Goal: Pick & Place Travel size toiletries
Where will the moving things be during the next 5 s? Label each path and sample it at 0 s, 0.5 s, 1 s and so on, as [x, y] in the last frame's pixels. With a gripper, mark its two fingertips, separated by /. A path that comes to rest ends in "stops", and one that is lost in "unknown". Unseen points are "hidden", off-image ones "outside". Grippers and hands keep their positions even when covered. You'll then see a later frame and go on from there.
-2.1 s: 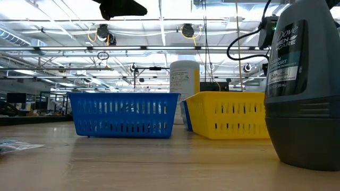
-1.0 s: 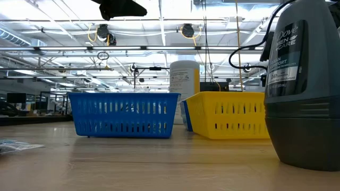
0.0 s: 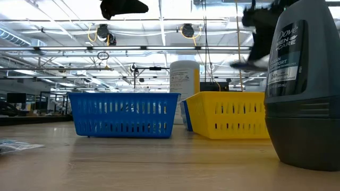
black item in clear plastic bag: [252, 66] [220, 39] [199, 22] [196, 20] [195, 20] [195, 22] [195, 25] [181, 31] [150, 34] [129, 41] [126, 59]
robot's left gripper: [150, 9]/outside [156, 5]/outside [172, 15]/outside [175, 22]/[184, 1] [175, 22]/outside [183, 30]/[192, 8] [189, 19]/[189, 18] [182, 32]/[182, 31] [138, 32]/[138, 31] [122, 34]/[122, 33] [120, 58]/[120, 58]
robot's right gripper: [246, 67]/[246, 67] [212, 29]/[212, 29] [198, 22]/[198, 22] [197, 16]/[197, 16] [197, 16]/[197, 16] [197, 17]/[197, 17] [194, 15]/[194, 15] [193, 12]/[198, 13] [195, 11]/[201, 12] stops

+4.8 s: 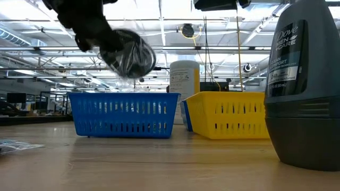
black item in clear plastic bag: [127, 54] [124, 67] [120, 76] [116, 92] [125, 108] [126, 111] stops
robot's left gripper: [120, 49]/[120, 47] [116, 63]/[116, 60] [114, 73]/[114, 69] [115, 73]/[114, 69] [130, 70]/[132, 68] stops
robot's right gripper: [196, 11]/[201, 13] [196, 11]/[201, 13] [196, 13]/[202, 15] [197, 15]/[202, 16] [199, 18]/[204, 20] [218, 50]/[221, 53] [250, 76]/[252, 78] [288, 91]/[289, 92] [301, 107]/[301, 106] [294, 125]/[295, 123] [293, 125]/[294, 124]

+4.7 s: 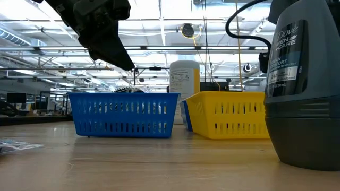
small yellow and white package: hidden hidden hidden hidden hidden [261, 65] [251, 76] [244, 81] [234, 88] hidden hidden
robot's left gripper: [133, 69]/[133, 67] [133, 69]/[133, 67] [132, 69]/[133, 67] [133, 69]/[133, 67] [133, 69]/[133, 67] [132, 69]/[133, 67] [133, 69]/[134, 67] [134, 68]/[135, 66] [134, 68]/[135, 66] [132, 66]/[134, 65] [118, 84]/[122, 85]
robot's right gripper: [291, 125]/[292, 123] [293, 125]/[294, 124] [301, 141]/[301, 138] [301, 129]/[301, 128] [274, 86]/[275, 87] [233, 63]/[233, 66] [218, 68]/[218, 71] [218, 73]/[218, 77] [218, 72]/[218, 77] [212, 64]/[211, 71] [212, 63]/[211, 70]

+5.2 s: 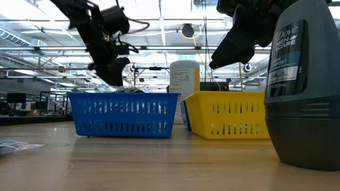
white toothpaste tube: hidden hidden hidden hidden hidden hidden hidden [125, 77] [139, 19] [139, 2] hidden
robot's left gripper: [117, 89]/[123, 90] [124, 103]/[127, 104] [123, 112]/[125, 113] [120, 118]/[121, 119] [119, 123]/[119, 125] [118, 126]/[118, 127] [118, 118]/[118, 119] [133, 77]/[133, 76] [155, 5]/[153, 2] outside outside
robot's right gripper: [212, 63]/[211, 70] [212, 63]/[211, 70] [212, 64]/[211, 70] [212, 64]/[211, 70] [212, 64]/[211, 70] [212, 64]/[211, 70] [212, 64]/[211, 70] [209, 60]/[207, 66] [186, 23]/[185, 32] outside/[170, 4] outside

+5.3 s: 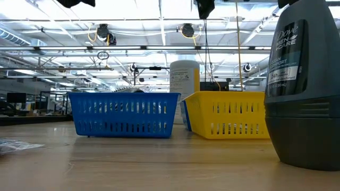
white toothpaste tube: hidden hidden hidden hidden hidden hidden hidden [222, 49] [232, 60] [242, 71] hidden
robot's left gripper: outside outside outside outside outside outside outside [134, 26]/[133, 19] [121, 49]/[122, 45] [113, 60]/[114, 57] [103, 75]/[104, 74]
robot's right gripper: outside outside outside outside outside outside [204, 43]/[204, 43] [253, 76]/[253, 76] [270, 85]/[270, 85] [276, 90]/[276, 90] [270, 86]/[268, 90]

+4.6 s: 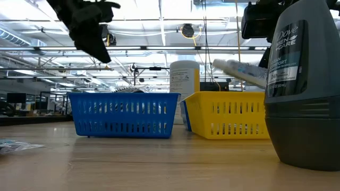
white tube with red end: hidden hidden hidden hidden hidden hidden hidden hidden hidden [126, 39] [133, 12]
robot's left gripper: [109, 63]/[111, 61] [103, 79]/[104, 78] [91, 102]/[91, 104] [86, 105]/[88, 108] [81, 115]/[82, 117] [79, 127]/[80, 129] [83, 129]/[83, 130] [77, 125]/[77, 126] [87, 93]/[87, 93] [112, 52]/[112, 50] [119, 25]/[117, 21]
robot's right gripper: [276, 90]/[276, 90] [263, 81]/[260, 85] [252, 69]/[247, 75] [250, 67]/[245, 74] [250, 67]/[245, 74] [245, 61]/[240, 69] [245, 61]/[240, 69] [245, 61]/[240, 68] [238, 61]/[234, 68] [211, 23]/[206, 31] [191, 3]/[188, 9]

